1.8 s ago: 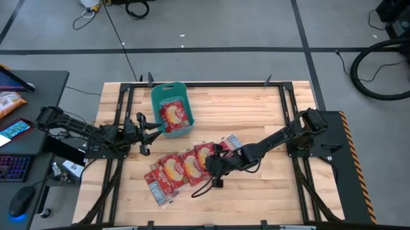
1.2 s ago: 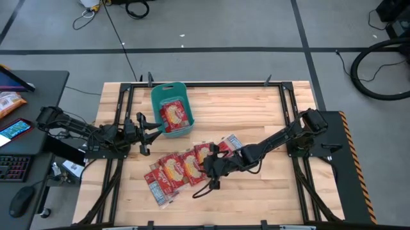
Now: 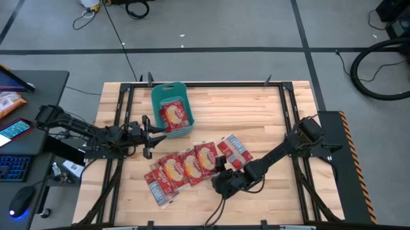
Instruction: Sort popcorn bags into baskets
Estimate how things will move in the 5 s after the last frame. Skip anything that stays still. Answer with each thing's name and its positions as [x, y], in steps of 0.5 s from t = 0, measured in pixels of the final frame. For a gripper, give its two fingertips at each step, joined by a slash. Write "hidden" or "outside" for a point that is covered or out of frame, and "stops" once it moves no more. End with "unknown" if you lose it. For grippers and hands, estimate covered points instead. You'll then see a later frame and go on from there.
red popcorn bag: [208, 158] [208, 157] [208, 155] [208, 151] [197, 137] [187, 122] [177, 109] [176, 114] stops
robot's right gripper: [212, 180]/[210, 172] [213, 178]/[211, 169] [214, 170]/[214, 170] [211, 154]/[211, 154] [214, 124]/[214, 124] [204, 103]/[204, 103] [185, 97]/[185, 97] [181, 105]/[181, 104] [180, 120]/[180, 115] [181, 118]/[181, 113] [201, 132]/[202, 127]

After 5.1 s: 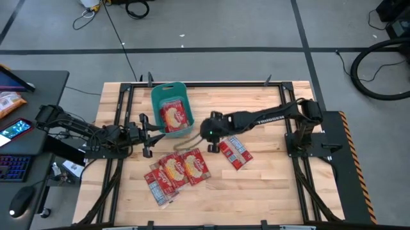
red popcorn bag with blue label: [234, 151] [234, 151] [234, 151] [236, 150] [238, 148] [235, 147] [224, 137] [206, 119] [181, 108] [172, 102] [169, 103]
robot's right gripper: [205, 137]/[206, 132] [218, 153]/[221, 144] [224, 159]/[227, 150] [225, 158]/[229, 150] [230, 158]/[232, 153] [231, 154]/[231, 154] [222, 142]/[222, 142] [207, 124]/[207, 124] [184, 106]/[184, 106] [174, 101]/[174, 101] [175, 101]/[175, 101]

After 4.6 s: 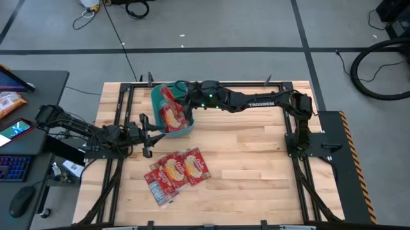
red popcorn bag with blue label: [170, 101] [168, 104] [166, 107] [172, 115] stops
red popcorn bag: [194, 166] [194, 166] [194, 166] [194, 166] [194, 166] [194, 166] [194, 166] [194, 166] [196, 165] [201, 154] [193, 136]
robot's right gripper: [174, 100]/[174, 100] [173, 100]/[173, 100] [165, 102]/[165, 102] [166, 102]/[166, 102] [172, 106]/[172, 105] [181, 143]/[181, 140] [193, 176]/[191, 171] [194, 189]/[191, 178] [196, 182]/[196, 179] [198, 164]/[198, 163] [205, 135]/[205, 135]

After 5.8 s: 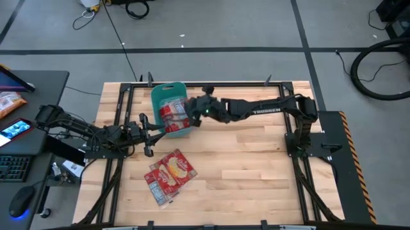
red popcorn bag: [180, 107] [176, 100] [175, 108] [177, 112] [178, 112] stops
red popcorn bag: [179, 167] [179, 167] [179, 167] [179, 167] [179, 167] [179, 167] [180, 166] [184, 163] [198, 156] [207, 148] [207, 148]
red popcorn bag: [165, 178] [165, 178] [165, 178] [165, 178] [165, 178] [165, 178] [166, 177] [166, 177] [168, 176] [175, 171] [179, 169]
robot's right gripper: [190, 100]/[190, 100] [178, 92]/[178, 92] [173, 111]/[173, 111] [173, 124]/[173, 117] [175, 143]/[174, 137] [177, 163]/[177, 156] [176, 179]/[175, 171] [186, 187]/[182, 175] [209, 174]/[207, 163] [211, 169]/[209, 158] [203, 170]/[202, 160]

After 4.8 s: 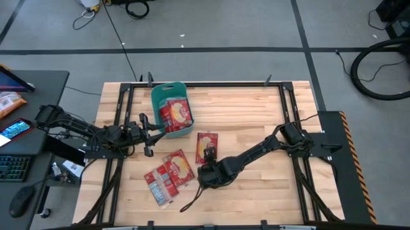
robot's left gripper: [165, 126]/[167, 133] [165, 126]/[167, 133] [165, 126]/[167, 133] [165, 126]/[167, 133] [168, 133]/[169, 139] [174, 146]/[174, 155] [182, 153]/[181, 162] [194, 153]/[194, 162] [198, 154]/[198, 158] stops
robot's right gripper: [208, 169]/[206, 159] [204, 165]/[203, 156] [205, 163]/[205, 162] [206, 158]/[205, 157] [206, 157]/[206, 156] [206, 157]/[206, 157] [206, 159]/[206, 159] [201, 160]/[201, 160] [200, 163]/[200, 161] [209, 168]/[209, 158] [209, 166]/[209, 156]

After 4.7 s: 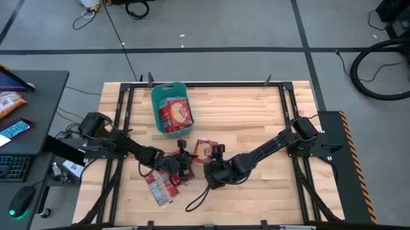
red popcorn bag: [205, 151] [204, 153] [206, 152] [208, 137] [193, 117] [180, 108] [176, 110] [175, 113] stops
robot's left gripper: [197, 156]/[198, 158] [198, 158]/[198, 159] [196, 156]/[196, 164] [183, 145]/[183, 153] [172, 138]/[172, 147] [161, 131]/[161, 140] [157, 130]/[158, 139] [159, 135]/[159, 143] stops
robot's right gripper: [210, 167]/[209, 156] [208, 163]/[208, 155] [210, 157]/[210, 156] [211, 142]/[211, 140] [198, 120]/[198, 119] [184, 109]/[184, 107] [177, 110]/[176, 108] [177, 125]/[176, 119] [177, 155]/[175, 149] [179, 170]/[178, 164] [172, 177]/[171, 171]

